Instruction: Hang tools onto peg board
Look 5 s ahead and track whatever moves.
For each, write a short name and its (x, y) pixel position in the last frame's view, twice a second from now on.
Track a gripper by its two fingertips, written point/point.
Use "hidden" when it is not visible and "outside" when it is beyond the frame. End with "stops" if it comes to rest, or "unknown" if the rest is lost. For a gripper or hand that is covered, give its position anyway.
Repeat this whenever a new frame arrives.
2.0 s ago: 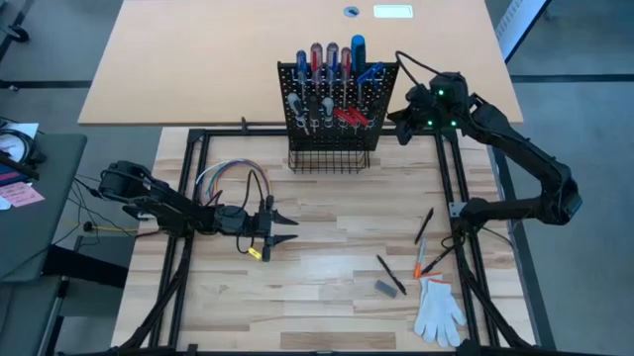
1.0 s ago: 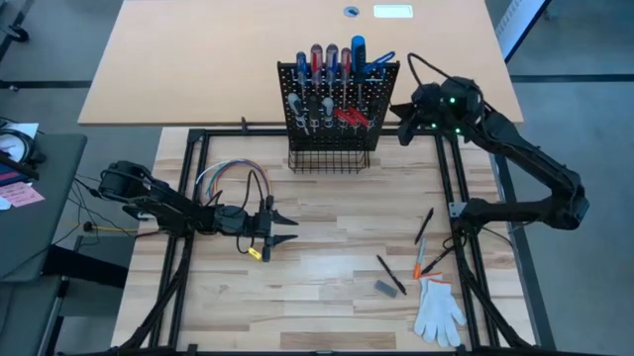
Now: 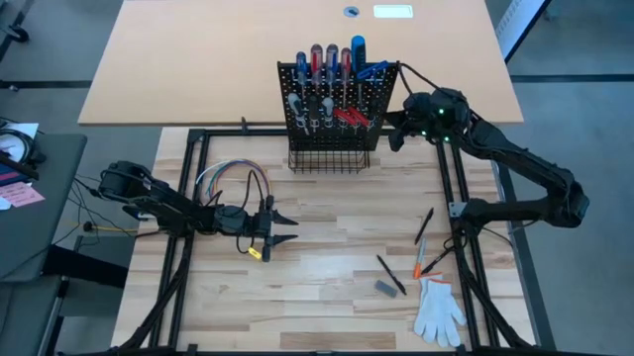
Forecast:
orange and grey marker: (420, 258) (420, 258) (420, 258) (420, 258) (420, 258) (421, 255) (424, 247) (427, 238) (427, 238) (428, 238) hidden
robot's right gripper: (382, 116)/(382, 116) (380, 110)/(380, 110) (381, 112)/(382, 111) (389, 124)/(396, 117) (388, 181)/(391, 173) (382, 259)/(384, 252) (382, 268)/(387, 258) (379, 251)/(379, 250) (336, 189)/(336, 188) (328, 160)/(328, 158) (324, 164)/(323, 158)

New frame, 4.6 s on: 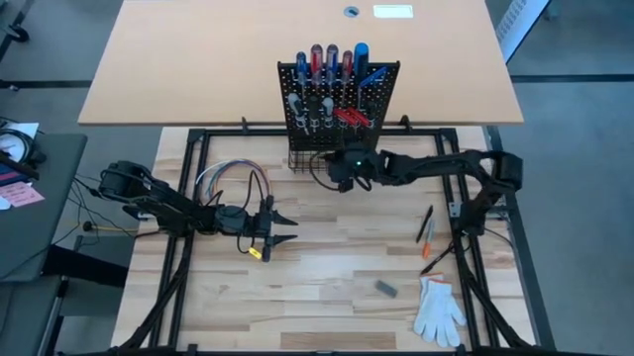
short black pen: (424, 224) (424, 224) (424, 224) (424, 224) hidden hidden hidden hidden hidden (404, 205) hidden
robot's right gripper: (325, 159)/(325, 157) (324, 164)/(323, 156) (337, 189)/(338, 177) (409, 246)/(411, 233) (436, 245)/(430, 225) (438, 239)/(431, 220) (436, 236)/(429, 217) (425, 235)/(418, 219) (423, 227)/(422, 223) (396, 226)/(396, 224) (337, 212)/(337, 209)

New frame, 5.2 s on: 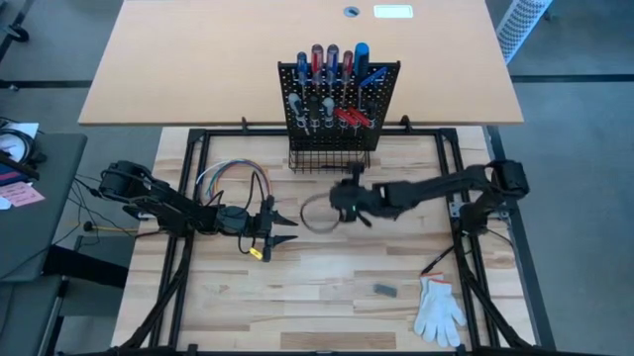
short black pen: hidden hidden (401, 203) (401, 203) hidden hidden (350, 220) (350, 220) (343, 211) (335, 200) (329, 192)
robot's right gripper: (334, 185)/(334, 182) (340, 160)/(341, 157) (338, 165)/(341, 153) (380, 205)/(380, 192) (405, 210)/(401, 201) (396, 210)/(396, 209) (348, 201)/(348, 201) (347, 225)/(345, 215) (348, 223)/(348, 219) (330, 217)/(330, 216) (325, 183)/(325, 181)

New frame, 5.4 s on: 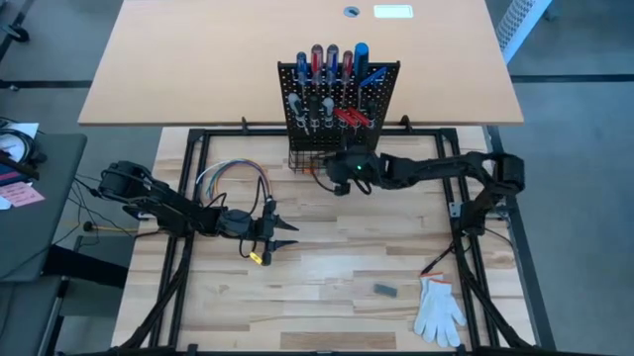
black pen with red band: (437, 260) (437, 260) (437, 260) hidden hidden hidden hidden (333, 237) (325, 229) (317, 221) (313, 209)
robot's left gripper: (298, 231)/(297, 242) (298, 231)/(297, 242) (298, 231)/(297, 242) (299, 230)/(298, 241) (299, 230)/(298, 241) (299, 230)/(298, 241) (299, 231)/(298, 242) (305, 238)/(303, 250) (309, 238)/(307, 249) (307, 245)/(307, 246) (306, 197)/(306, 198)
robot's right gripper: (324, 161)/(325, 158) (326, 166)/(328, 157) (363, 215)/(363, 206) (426, 269)/(421, 253) (433, 272)/(429, 264) (402, 250)/(401, 249) (344, 225)/(345, 224) (323, 236)/(323, 235) (311, 247)/(311, 245) (311, 246)/(312, 241) (347, 240)/(355, 225)

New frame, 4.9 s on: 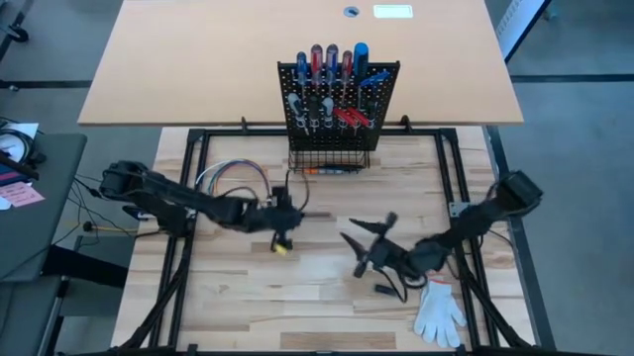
black pen with red band: (311, 215) (321, 186) (332, 158) (330, 162) (329, 163) (329, 163) (329, 163) (329, 163) (329, 163) (329, 163) hidden
robot's left gripper: (304, 212)/(304, 213) (317, 169)/(317, 170) (323, 152)/(323, 157) (313, 153)/(314, 163) (312, 165)/(313, 175) (314, 163)/(315, 172) (307, 174)/(308, 184) (294, 206)/(295, 215) (294, 217)/(294, 227) stops
robot's right gripper: (341, 234)/(349, 220) (354, 247)/(362, 234) (356, 249)/(362, 237) (358, 254)/(364, 242) (359, 253)/(366, 241) (351, 247)/(357, 235) (345, 243)/(350, 231) (339, 225)/(343, 215) (330, 179)/(334, 169) (329, 167)/(330, 167) (330, 164)/(330, 164)

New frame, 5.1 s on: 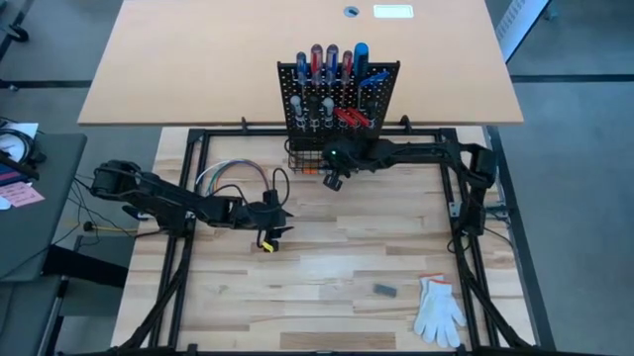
black pegboard with wire basket: (337, 116) (337, 116) (337, 116) (337, 116) (336, 117) (338, 116) (340, 118) (358, 131) (383, 152) (379, 150) (373, 146)
large blue and black screwdriver: (361, 70) (361, 70) (361, 70) (361, 70) (360, 71) (362, 71) (365, 70) (386, 80) (412, 117) (407, 116) (399, 115)
blue-handled pliers: (374, 79) (374, 79) (374, 79) (374, 79) (373, 80) (375, 80) (378, 80) (400, 94) (426, 133) (421, 133) (413, 133)
orange and grey marker: (323, 171) (323, 171) (323, 171) (323, 171) (323, 172) (324, 172) (326, 174) (339, 188) (351, 203) (347, 201) (343, 200)
robot's right gripper: (331, 164)/(331, 164) (323, 162)/(323, 162) (336, 167)/(336, 158) (333, 164)/(332, 155) (330, 164)/(328, 157) (333, 166)/(331, 159) (333, 164)/(332, 158) (366, 197)/(365, 190) (362, 202)/(361, 197) (356, 201)/(355, 190) (349, 201)/(347, 187)

